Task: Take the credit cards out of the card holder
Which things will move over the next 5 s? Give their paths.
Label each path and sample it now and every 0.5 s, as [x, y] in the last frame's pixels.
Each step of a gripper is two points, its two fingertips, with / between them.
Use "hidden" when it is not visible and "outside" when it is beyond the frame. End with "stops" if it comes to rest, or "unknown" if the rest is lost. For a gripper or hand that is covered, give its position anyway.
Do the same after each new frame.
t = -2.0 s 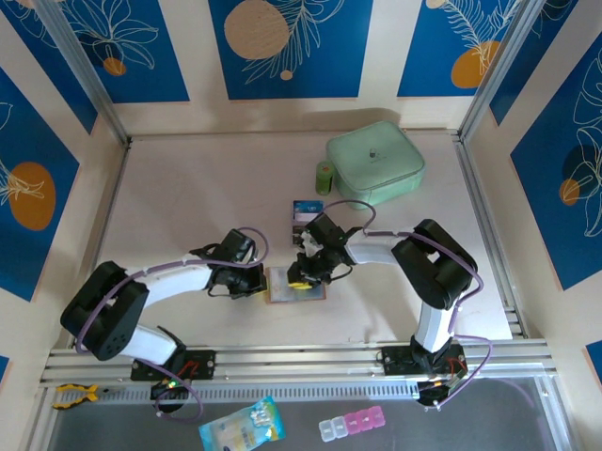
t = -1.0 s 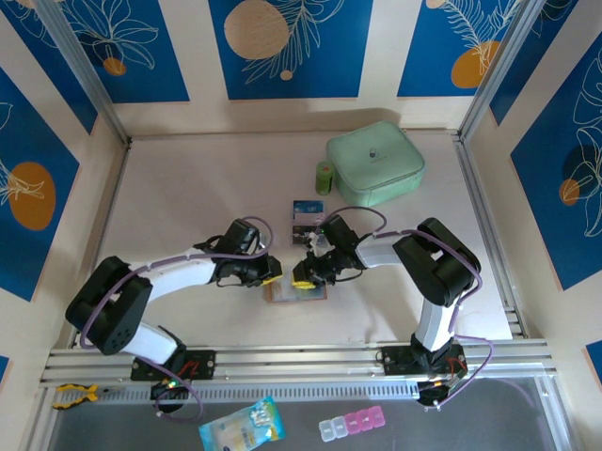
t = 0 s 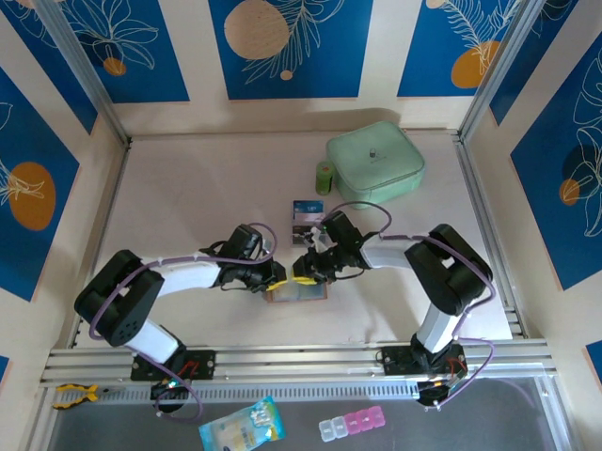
robot's left gripper: [284, 282]/[289, 279] [290, 275]/[296, 272] [302, 277]/[308, 274] [308, 280]/[319, 274] [309, 282]/[319, 276] [297, 274]/[305, 270] [275, 279]/[278, 278] [273, 283]/[274, 283] stops
robot's right gripper: [296, 270]/[301, 272] [306, 262]/[312, 264] [316, 255]/[322, 257] [320, 257]/[326, 260] [321, 258]/[327, 261] [315, 265]/[321, 267] [300, 269]/[306, 271] [294, 273]/[300, 274] [293, 273]/[299, 275] stops

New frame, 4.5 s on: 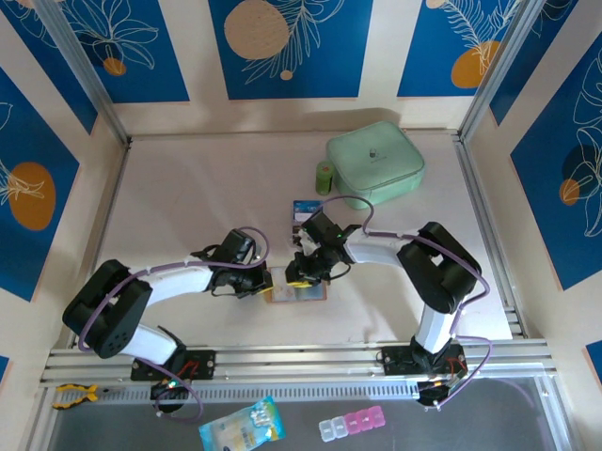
robot's right gripper: [292, 276]/[299, 277] [291, 276]/[297, 277] [291, 277]/[297, 277] [295, 277]/[301, 277] [295, 272]/[302, 272] [298, 270]/[305, 271] [299, 273]/[306, 274] [298, 273]/[306, 274] [298, 274]/[303, 276] [296, 272]/[299, 273] [305, 271]/[305, 271]

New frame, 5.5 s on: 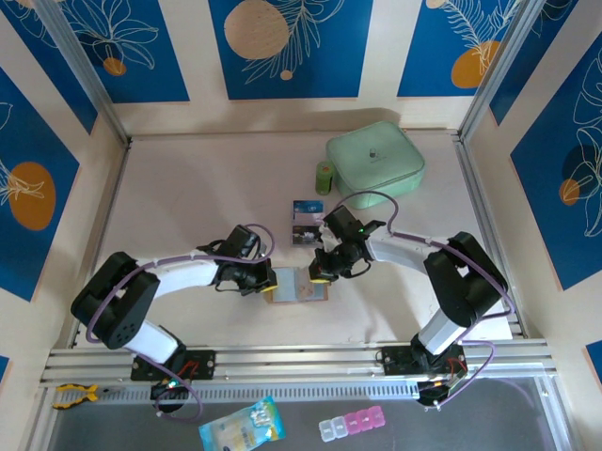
pale pink credit card: [304, 284] [302, 284] [300, 284] [310, 272] [320, 250] [320, 227] [314, 213] [312, 213] [311, 215] stops
robot's left gripper: [277, 284]/[277, 284] [278, 284]/[279, 284] [282, 284]/[283, 284] [275, 285]/[276, 285] [270, 284]/[270, 283] [267, 279]/[268, 279] [262, 276]/[263, 276] [259, 277]/[260, 276] [252, 276]/[257, 274] [213, 259]/[246, 254] [171, 232]/[206, 231]
robot's right gripper: [317, 273]/[318, 273] [314, 274]/[314, 274] [313, 273]/[313, 273] [321, 260]/[321, 260] [334, 243]/[334, 243] [333, 218]/[333, 218] [327, 202]/[327, 202] [327, 207]/[327, 206] [332, 209]/[334, 202] [345, 221]/[367, 199] [378, 225]/[408, 221]

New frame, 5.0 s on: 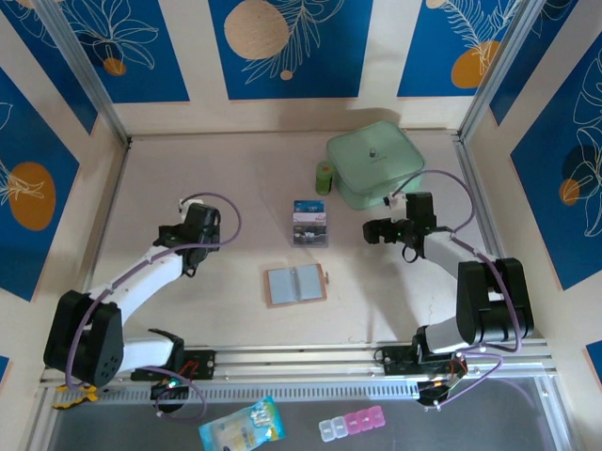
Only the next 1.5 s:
robot's left gripper: [171, 232]/[206, 230] [170, 220]/[203, 219] [177, 215]/[209, 215] [178, 212]/[210, 212]
robot's right gripper: [378, 225]/[409, 221] [388, 204]/[420, 207] stops

